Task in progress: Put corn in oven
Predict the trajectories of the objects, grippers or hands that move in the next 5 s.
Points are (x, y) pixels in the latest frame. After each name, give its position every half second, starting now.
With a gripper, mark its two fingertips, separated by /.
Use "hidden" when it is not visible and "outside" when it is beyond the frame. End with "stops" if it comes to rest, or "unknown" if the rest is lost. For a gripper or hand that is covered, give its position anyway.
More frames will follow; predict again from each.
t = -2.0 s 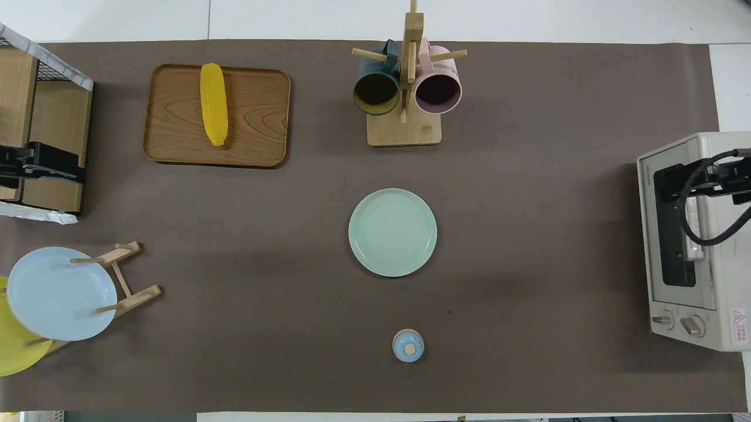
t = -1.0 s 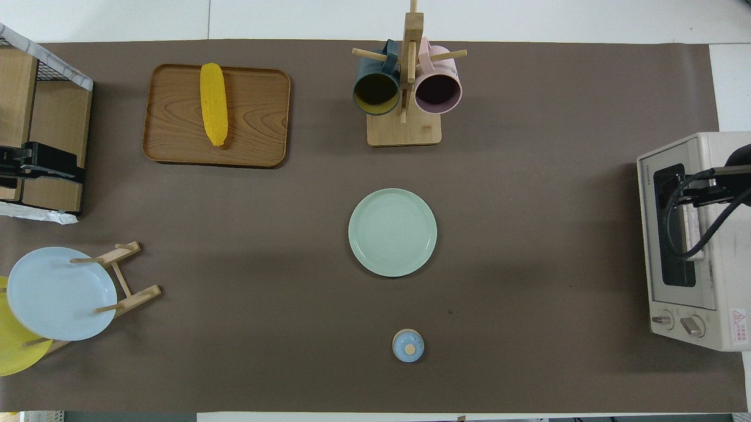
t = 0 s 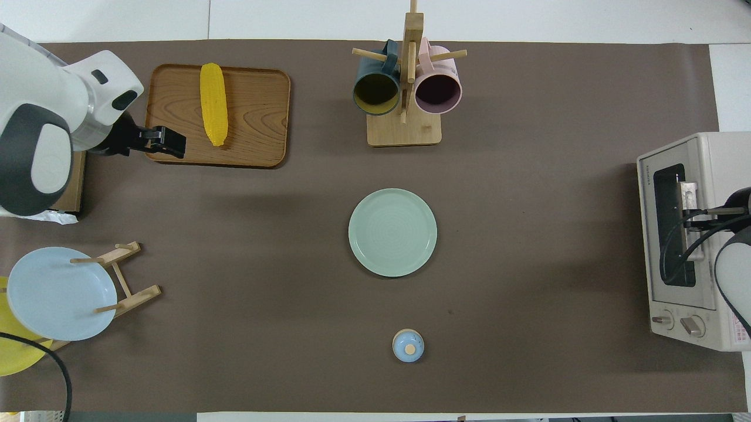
yellow corn cob: (214, 104) (214, 104) (214, 104) (213, 104) (210, 103) (253, 157) (364, 233) (387, 237) stops
oven door with glass window: (677, 223) (677, 223) (674, 223) (653, 224) (633, 226) (614, 228) stops
robot's left gripper: (187, 145)/(138, 143) (230, 111)/(188, 109) (225, 94)/(184, 93) (229, 97)/(192, 95) (224, 96)/(201, 96) (266, 149)/(240, 152) (370, 209)/(345, 213) (397, 221)/(374, 223) (405, 223)/(371, 226) (336, 186)/(290, 196) (204, 152)/(153, 162)
robot's right gripper: (693, 225)/(693, 225) (689, 225)/(689, 225) (680, 225)/(679, 225) (642, 226)/(642, 226) (605, 226)/(604, 226) (571, 228)/(571, 228) (562, 229)/(562, 229) (563, 223)/(563, 223) (555, 221)/(554, 221) (490, 221)/(490, 221) (388, 219)/(375, 217)

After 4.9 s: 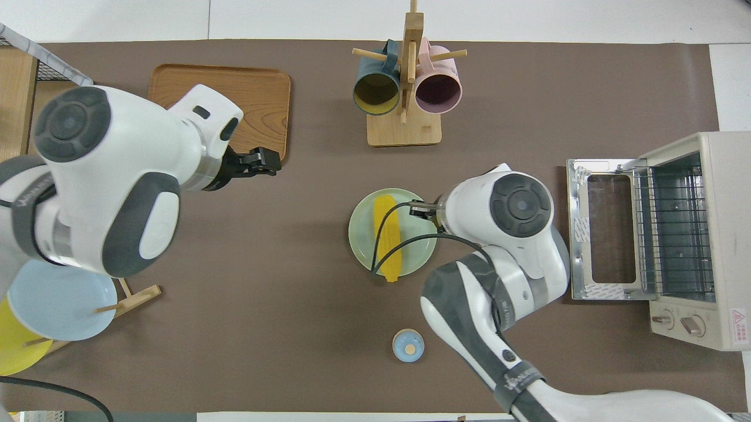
yellow corn cob: (388, 237) (388, 237) (394, 236) (420, 230) (485, 217) (578, 203) (627, 207) (649, 213) (673, 223) (677, 225) hidden
light green plate: (393, 232) (393, 232) (397, 231) (413, 226) (474, 213) (570, 201) (622, 205) (645, 212) (668, 224) (671, 226) hidden
robot's left gripper: (232, 156)/(183, 167) (139, 164)/(82, 172) (107, 208)/(42, 215) (106, 197)/(40, 204) (112, 180)/(50, 189) (112, 180)/(50, 189) (118, 180)/(56, 188) (112, 189)/(49, 197) (109, 192)/(44, 201) stops
robot's right gripper: (408, 219)/(397, 217) (359, 222)/(344, 220) (359, 232)/(344, 230) (364, 228)/(362, 228) (412, 215)/(411, 215) (530, 195)/(528, 195) (562, 198)/(561, 199) (585, 205)/(584, 205) (606, 216)/(605, 216) (615, 222)/(613, 222) (630, 224)/(629, 224)

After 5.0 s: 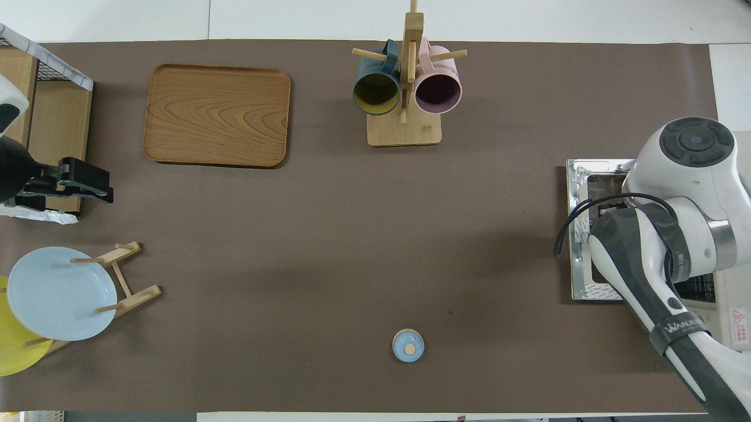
light green plate: hidden hidden hidden hidden hidden (685, 223) (685, 223) (685, 223) hidden (708, 225) (708, 225)
oven door with glass window: (610, 229) (610, 229) (610, 229) (610, 229) (610, 229) (610, 229) (610, 229) (610, 229) (647, 225) (675, 223) (677, 223)
robot's right gripper: (629, 224)/(628, 224) (645, 224)/(644, 224) (648, 225)/(633, 226) (623, 219)/(610, 219) (591, 220)/(587, 220) (554, 231)/(554, 231) (557, 237)/(556, 237) (565, 237)/(565, 237) (605, 232)/(604, 232) (701, 229)/(700, 229) (699, 213)/(696, 213)

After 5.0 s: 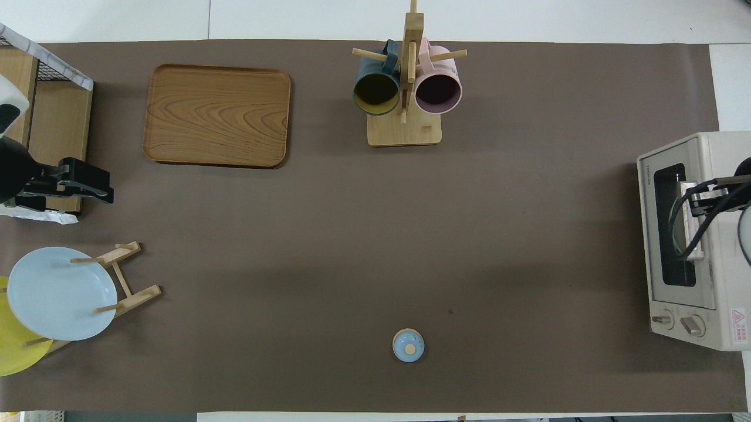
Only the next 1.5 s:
robot's right gripper: (702, 211)/(697, 212) (748, 206)/(716, 208) outside/(683, 207) (742, 202)/(672, 206)

